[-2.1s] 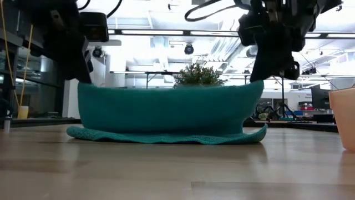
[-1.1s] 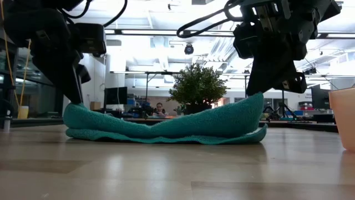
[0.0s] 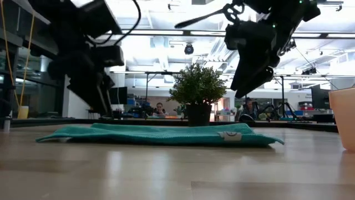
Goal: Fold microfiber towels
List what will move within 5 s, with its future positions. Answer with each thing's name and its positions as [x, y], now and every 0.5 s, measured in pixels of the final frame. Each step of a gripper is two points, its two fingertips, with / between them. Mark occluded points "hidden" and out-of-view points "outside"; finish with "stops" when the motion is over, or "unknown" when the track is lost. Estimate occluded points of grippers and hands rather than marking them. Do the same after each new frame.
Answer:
teal microfiber towel: [161, 135] [161, 135] [162, 135] [163, 134] [167, 129] [172, 123] [174, 118] [178, 117] [184, 117] [189, 118] [191, 120]
robot's left gripper: [111, 115]/[107, 115] [101, 133]/[97, 134] [99, 133]/[99, 133] [105, 132]/[100, 133] [107, 131]/[103, 132] [113, 119]/[113, 119] [115, 103]/[114, 103] [120, 96]/[120, 96] [125, 110]/[125, 110] [128, 110]/[128, 110] [131, 107]/[131, 107]
robot's right gripper: [232, 90]/[237, 97] [234, 101]/[236, 105] [239, 134]/[239, 135] [239, 136]/[239, 136] [239, 136]/[239, 136] [241, 121]/[241, 121] [239, 104]/[239, 104] [243, 104]/[243, 104] [245, 113]/[245, 113] [249, 108]/[249, 108] [250, 107]/[250, 107]

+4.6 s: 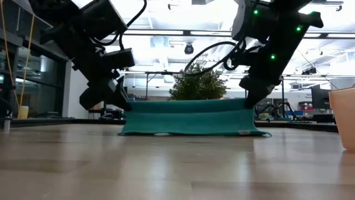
teal microfiber towel: [190, 118] [191, 121] [192, 123] [193, 126] [194, 127] [192, 129] [192, 129] [189, 129] [187, 129] [190, 129] [194, 128]
robot's left gripper: [130, 109]/[130, 109] [131, 107]/[131, 107] [131, 114]/[131, 114] [124, 134]/[123, 134] [118, 122]/[110, 124] [136, 89]/[134, 84] [124, 108]/[127, 98] [106, 129]/[109, 121] [113, 137]/[115, 130] [114, 135]/[114, 135] [133, 121]/[133, 120]
robot's right gripper: [249, 106]/[249, 106] [253, 110]/[253, 110] [258, 121]/[258, 121] [261, 124]/[261, 124] [289, 119]/[283, 117] [279, 110]/[285, 119] [260, 120]/[273, 133] [250, 125]/[265, 140] [247, 128]/[260, 141] [254, 132]/[254, 133] [261, 113]/[261, 113]

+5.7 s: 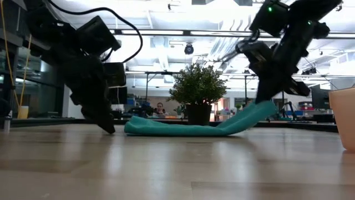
teal microfiber towel: [201, 127] [187, 124] [175, 121] [165, 121] [158, 121] [151, 122] [150, 122] [150, 123] [150, 126] [148, 126] [145, 126]
robot's left gripper: [113, 134]/[111, 128] [116, 134]/[114, 132] [120, 133]/[119, 132] [123, 133]/[122, 131] [123, 133]/[122, 131] [117, 131]/[116, 129] [109, 97]/[108, 91] [132, 98]/[131, 93] [125, 132]/[121, 133] [125, 125]/[121, 126] [123, 127]/[119, 128]
robot's right gripper: [258, 105]/[258, 105] [226, 81]/[226, 81] [186, 88]/[186, 88] [157, 93]/[157, 93] [138, 103]/[138, 103] [129, 84]/[137, 101] [158, 74]/[166, 89] [175, 106]/[176, 106] [183, 126]/[184, 126] [189, 102]/[189, 102] [191, 105]/[203, 120]

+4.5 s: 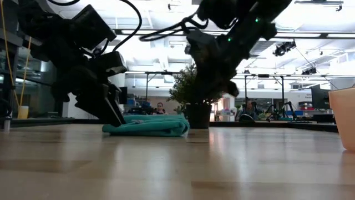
teal microfiber towel: [148, 126] [145, 126] [144, 126] [143, 125] [181, 108] [282, 104] [341, 96] hidden hidden hidden hidden
robot's left gripper: [125, 125]/[121, 126] [123, 127]/[119, 128] [123, 127]/[119, 128] [123, 127]/[119, 128] [137, 50]/[134, 40] [137, 35]/[137, 26] [144, 45]/[144, 38] stops
robot's right gripper: [189, 102]/[189, 102] [191, 105]/[203, 120] [161, 113]/[176, 133] [165, 120]/[172, 128] [197, 91]/[197, 92] [295, 68]/[296, 68] outside outside outside outside outside

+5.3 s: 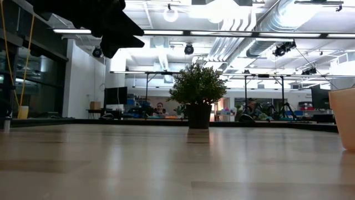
robot's left gripper: [144, 45]/[144, 36] [144, 45]/[144, 36] [144, 45]/[144, 36] [144, 45]/[144, 36] [144, 45]/[144, 36] [146, 41]/[146, 31] outside outside [92, 31]/[92, 31] [85, 38]/[85, 38] [85, 39]/[85, 39]
robot's right gripper: outside outside outside outside outside outside [243, 24]/[243, 24] [215, 0]/[215, 0] [217, 4]/[217, 4] [222, 13]/[222, 13] [253, 35]/[253, 35]

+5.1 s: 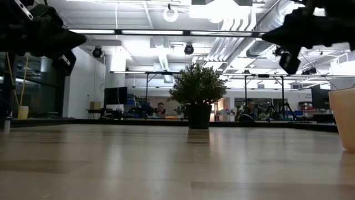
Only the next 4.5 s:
robot's right gripper: [260, 37]/[260, 37] [280, 41]/[280, 41] [281, 47]/[281, 47] stops

